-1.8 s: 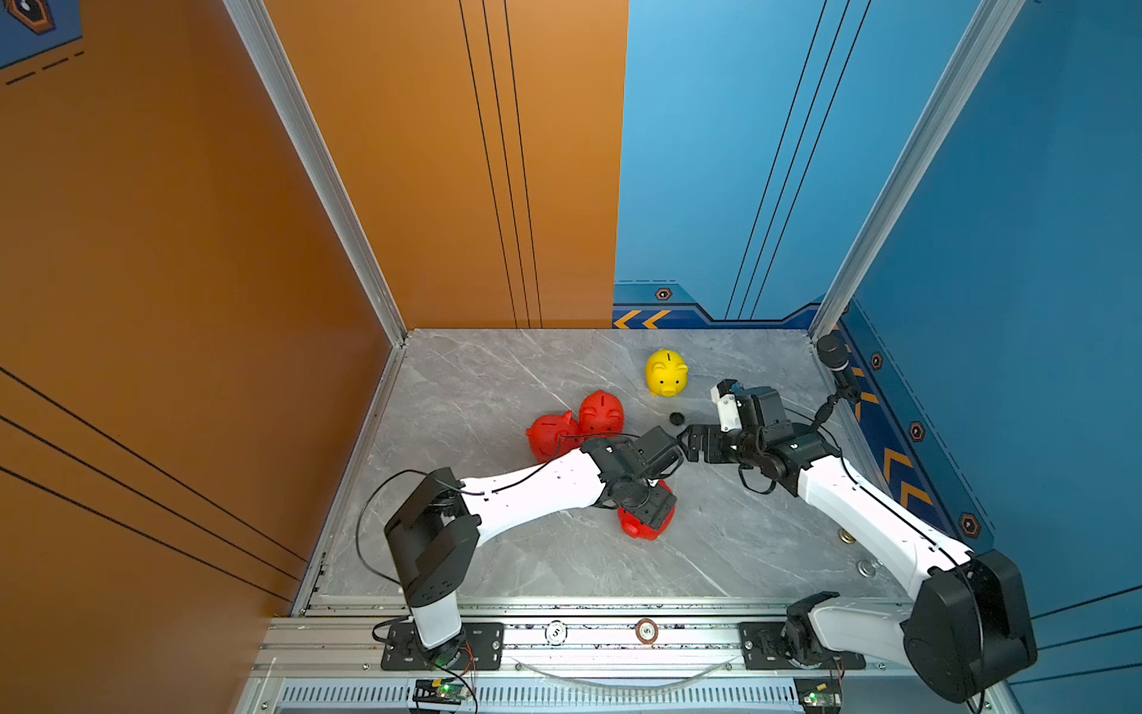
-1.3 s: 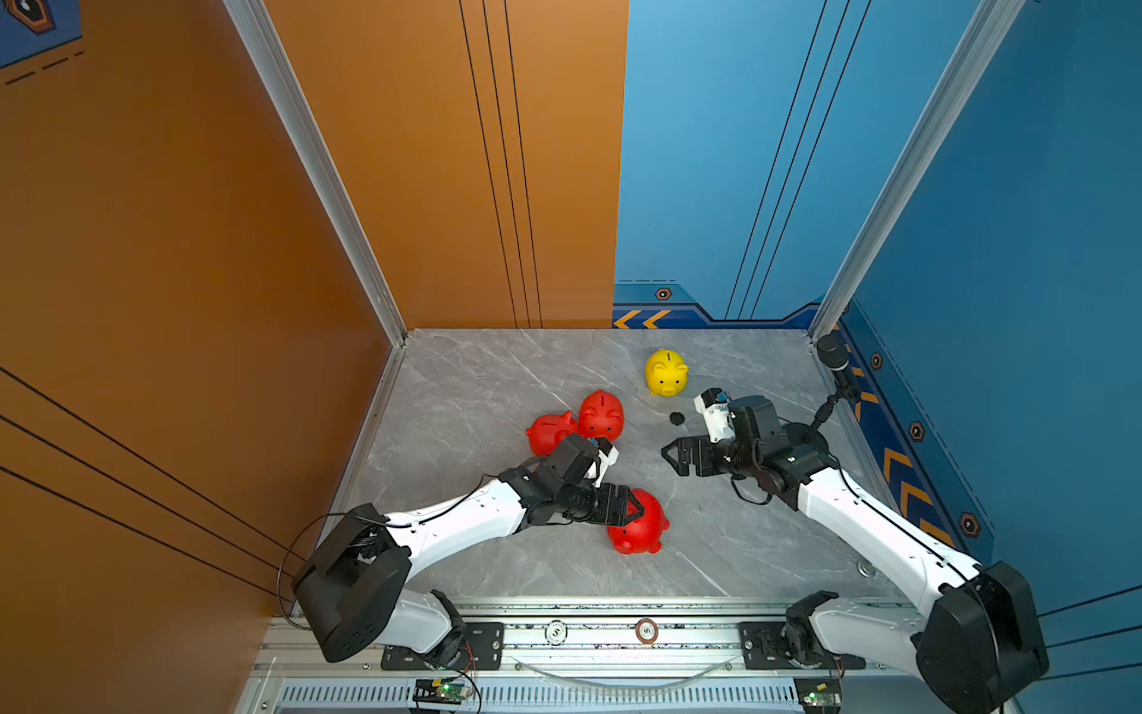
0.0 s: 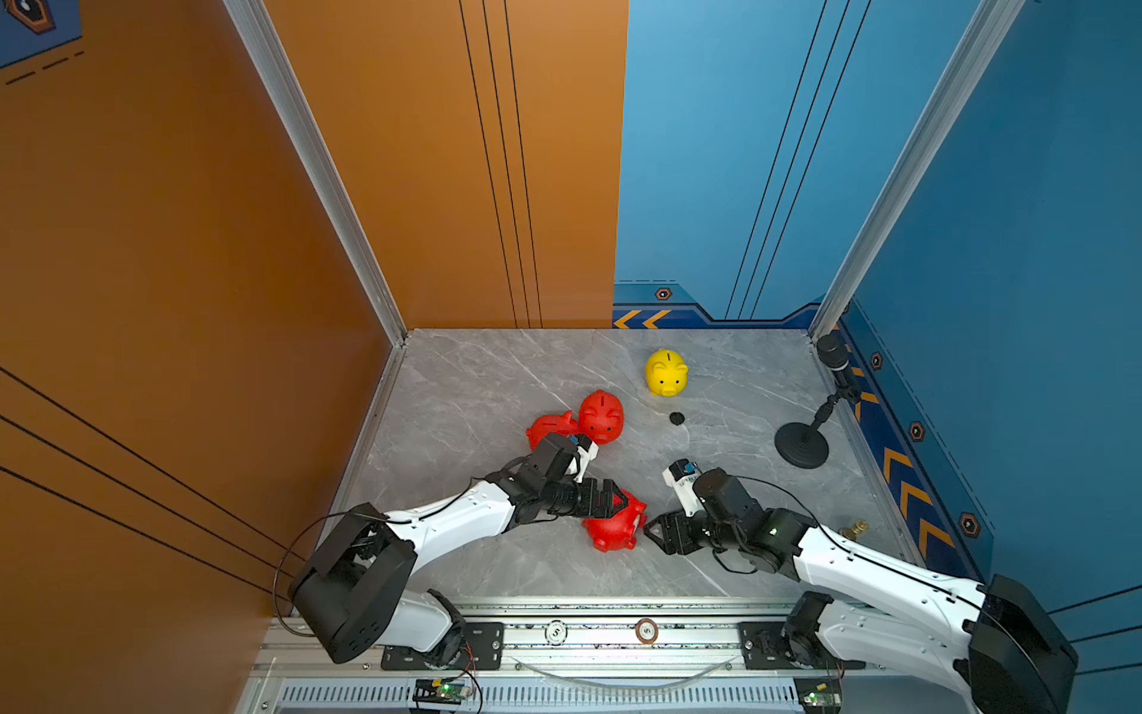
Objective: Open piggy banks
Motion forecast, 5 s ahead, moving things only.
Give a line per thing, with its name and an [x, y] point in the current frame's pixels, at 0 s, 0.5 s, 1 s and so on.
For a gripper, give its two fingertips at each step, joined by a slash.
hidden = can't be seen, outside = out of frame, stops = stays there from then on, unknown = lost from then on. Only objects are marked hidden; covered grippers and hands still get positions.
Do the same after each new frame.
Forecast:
red piggy bank: [614, 519] [607, 518] [603, 512] [603, 510] [602, 508] [599, 506] [596, 502] [592, 498] [594, 500] stops
robot's left gripper: [591, 502]/[627, 503] [584, 496]/[618, 498] [584, 496]/[618, 499] [583, 493]/[616, 493] stops
robot's right gripper: [645, 530]/[669, 522] [624, 532]/[648, 524] [619, 532]/[644, 524] [626, 513]/[642, 509] [618, 514]/[629, 510] [618, 511]/[625, 508] [613, 511]/[618, 508] [608, 505]/[609, 505] [609, 509]/[610, 508] stops

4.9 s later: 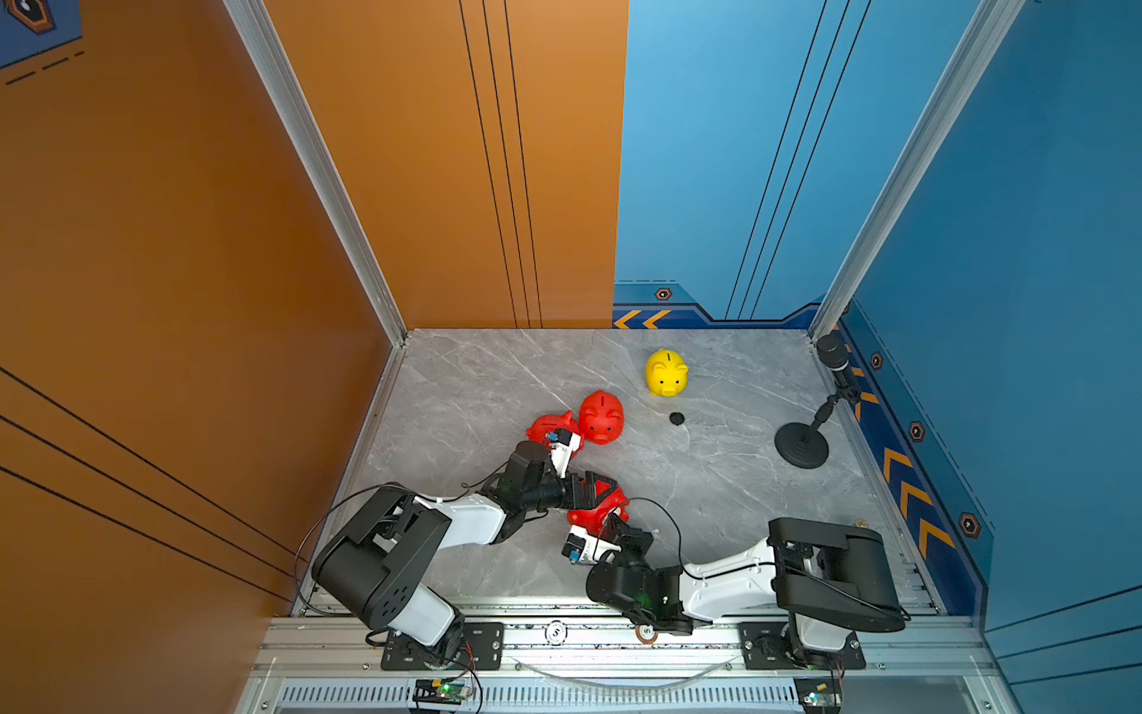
robot's right gripper: [611, 517]/[611, 516] [618, 524]/[619, 523] [628, 531]/[629, 530] [636, 522]/[646, 511] [635, 515]/[652, 514] [632, 517]/[639, 523] [625, 514]/[630, 519] [623, 515]/[628, 520] [627, 505]/[632, 510] stops

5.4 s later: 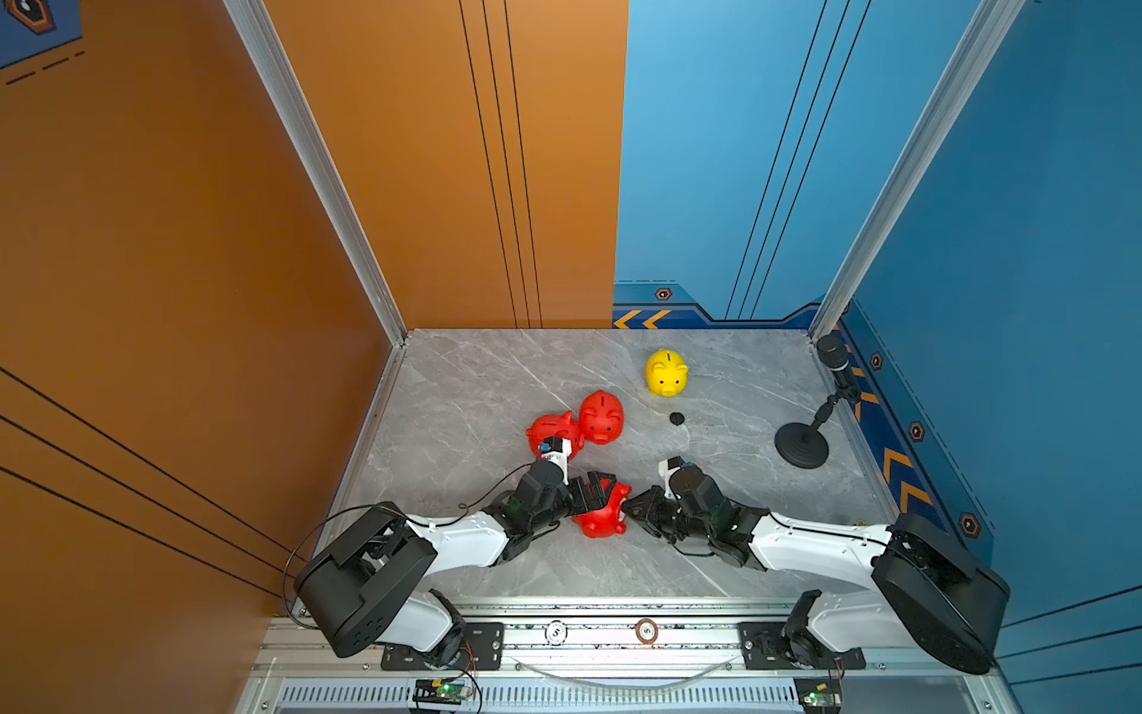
red piggy bank: [600, 507] [598, 505] [594, 502] [594, 498] [594, 492] [594, 486] [597, 483] stops
robot's right gripper: [621, 507]/[625, 511] [617, 506]/[621, 509] [611, 506]/[613, 508] [609, 501]/[612, 504] [607, 492]/[608, 493] [607, 489]/[607, 490] [613, 488]/[614, 488] [619, 493]/[620, 493] [625, 508]/[626, 507] [627, 501]/[635, 498] [621, 491]/[628, 488]

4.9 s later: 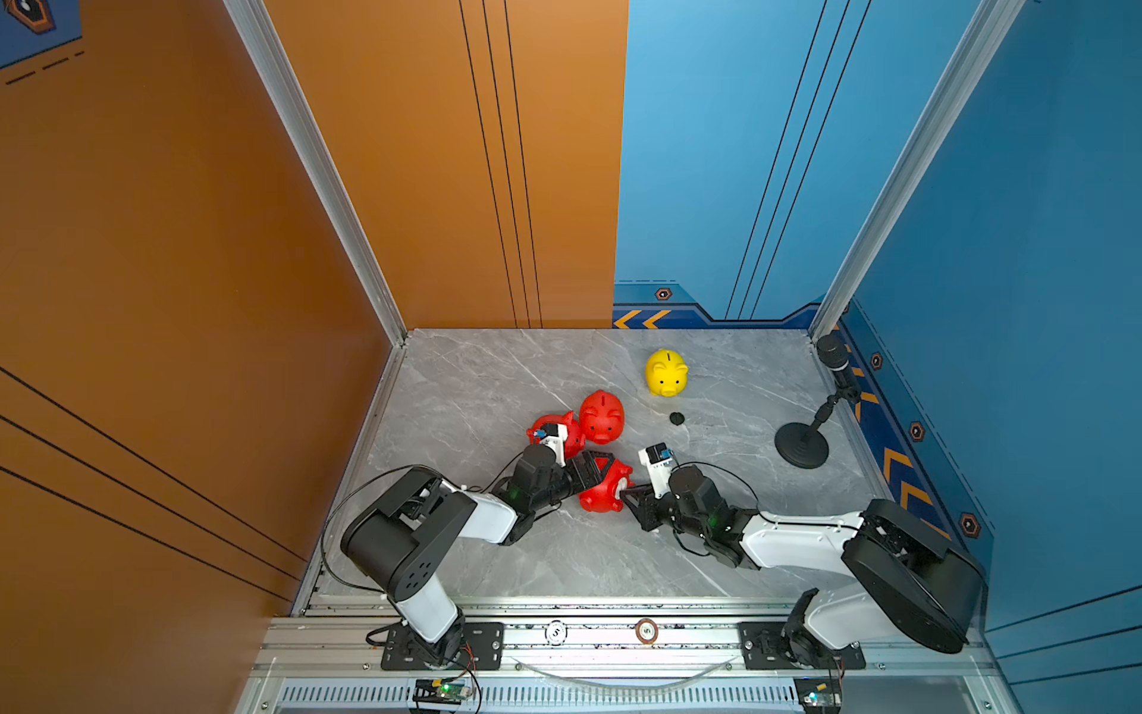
robot's right gripper: [621, 494]/[629, 491] [618, 486]/[623, 485] [613, 484]/[616, 483] [612, 480]/[613, 480] [618, 491]/[619, 491] [620, 500]/[621, 499] [632, 505]/[633, 504] [649, 492]/[651, 491] [624, 508]/[631, 501] [621, 498]/[626, 492] [619, 496]/[623, 490]

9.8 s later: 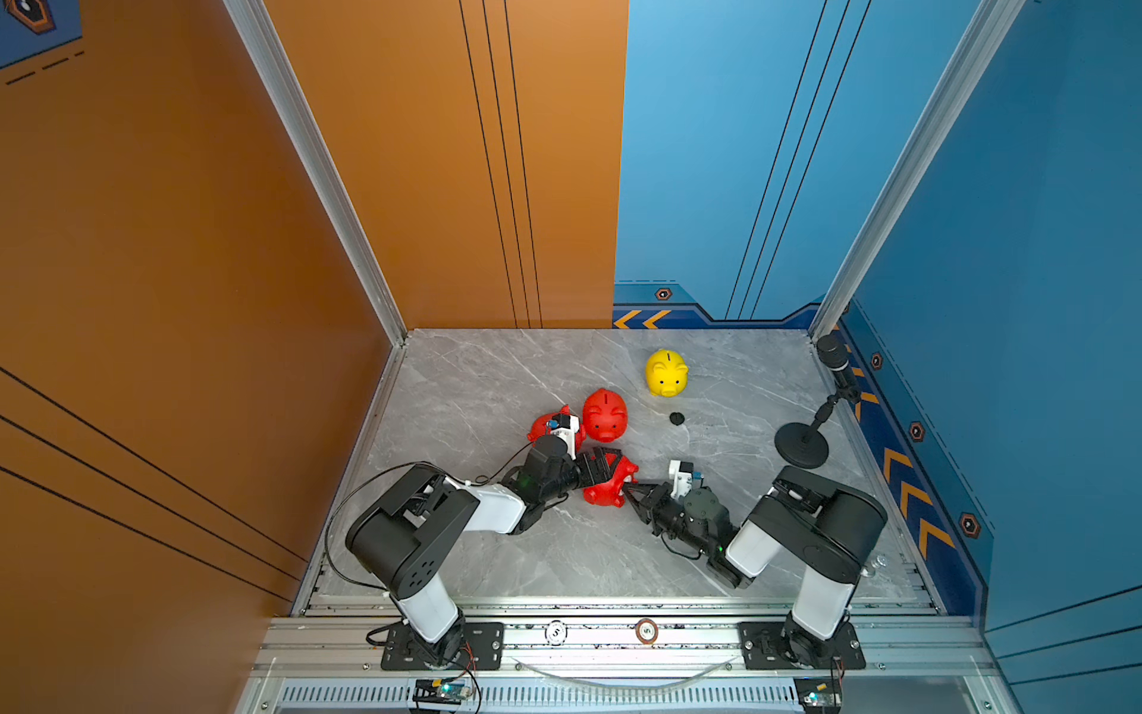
robot's right gripper: [622, 488]/[622, 488] [627, 504]/[628, 504] [637, 520]/[638, 519] [637, 496]/[645, 493] [628, 491]/[635, 490] [626, 489]/[631, 488] [623, 484]/[624, 484] [627, 489]/[628, 488] [628, 503]/[629, 502] [630, 493]/[638, 486] [629, 488]/[636, 483]

